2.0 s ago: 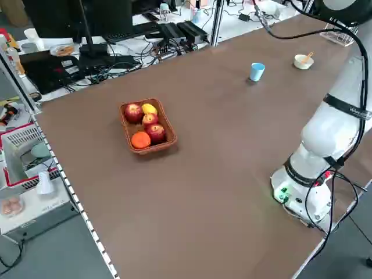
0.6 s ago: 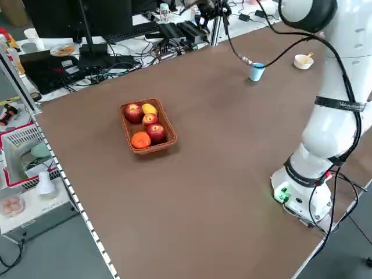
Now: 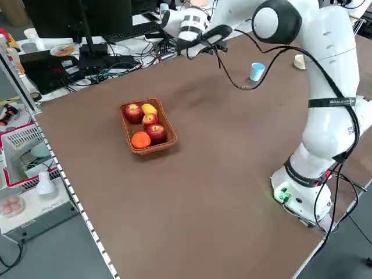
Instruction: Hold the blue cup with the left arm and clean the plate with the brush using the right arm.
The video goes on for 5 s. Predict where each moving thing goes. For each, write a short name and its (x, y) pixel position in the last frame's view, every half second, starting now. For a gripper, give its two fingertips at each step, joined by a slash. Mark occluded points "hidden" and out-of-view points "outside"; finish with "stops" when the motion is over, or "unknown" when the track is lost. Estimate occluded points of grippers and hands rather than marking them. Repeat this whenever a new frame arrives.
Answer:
left gripper: (220, 69)/(208, 58) (229, 75)/(217, 63) (237, 81)/(226, 68) (245, 84)/(234, 70) (253, 82)/(242, 69) (259, 80)/(248, 67) (262, 78)/(251, 66) stops
right gripper: (321, 28)/(316, 23) (321, 34)/(315, 29) (320, 40)/(314, 35) (319, 46)/(312, 41) (316, 51)/(309, 47) (315, 55)/(308, 51) (314, 56)/(307, 52) stops

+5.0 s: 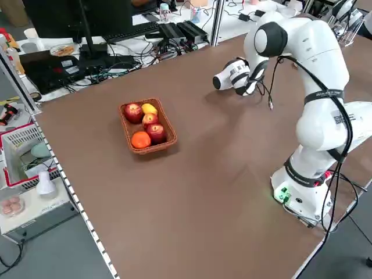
right gripper: (312, 56)/(309, 53) (312, 56)/(309, 53) (312, 56)/(309, 53) (312, 56)/(309, 53) (312, 55)/(309, 53) (311, 53)/(308, 51) (310, 49)/(307, 47) (306, 45)/(303, 42) (301, 42)/(298, 40) (295, 43)/(292, 41) (288, 44)/(285, 42)

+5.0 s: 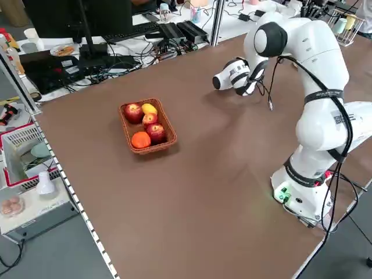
right gripper: (288, 44)/(285, 42) (285, 47)/(282, 44) (281, 49)/(278, 47) (278, 51)/(275, 49) (274, 50)/(272, 48) (272, 51)/(269, 48) (269, 52)/(266, 50) (266, 54)/(263, 52) (265, 57)/(262, 54) (264, 59)/(261, 57) (263, 62)/(260, 59)

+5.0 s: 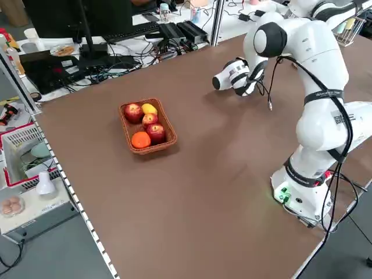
right gripper: (263, 62)/(260, 59) (263, 62)/(260, 60) (263, 62)/(260, 60) (263, 62)/(260, 59) (263, 61)/(260, 59) (263, 61)/(260, 58) (263, 59)/(260, 57) (263, 58)/(260, 55) (266, 51)/(263, 48) (268, 44)/(265, 42) (272, 38)/(269, 36)

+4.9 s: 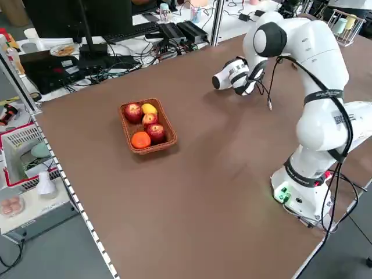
left gripper: (262, 76)/(254, 67) (263, 75)/(252, 65) (264, 74)/(252, 63) (264, 73)/(252, 62) (264, 72)/(252, 61) (255, 72)/(243, 61) (244, 72)/(232, 62) (229, 69)/(218, 60) (209, 62)/(199, 56) (204, 50)/(191, 46) (209, 34)/(190, 34)
right gripper: (270, 38)/(267, 36) (277, 36)/(274, 34) (285, 36)/(282, 34) (292, 38)/(289, 36) (299, 40)/(296, 37) (304, 42)/(301, 40) (309, 45)/(306, 43) (313, 47)/(310, 45) stops

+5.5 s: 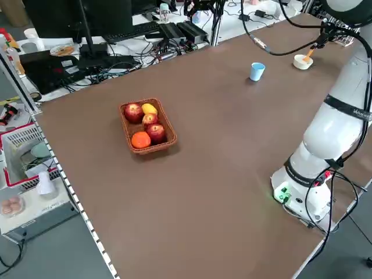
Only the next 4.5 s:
right gripper: (313, 51)/(310, 49) (312, 51)/(309, 49) (312, 53)/(309, 51) (312, 55)/(309, 53) (313, 56)/(309, 52) (314, 55)/(309, 49) (314, 54)/(310, 45) (314, 49)/(311, 40) (315, 44)/(312, 35) (317, 40)/(313, 31)

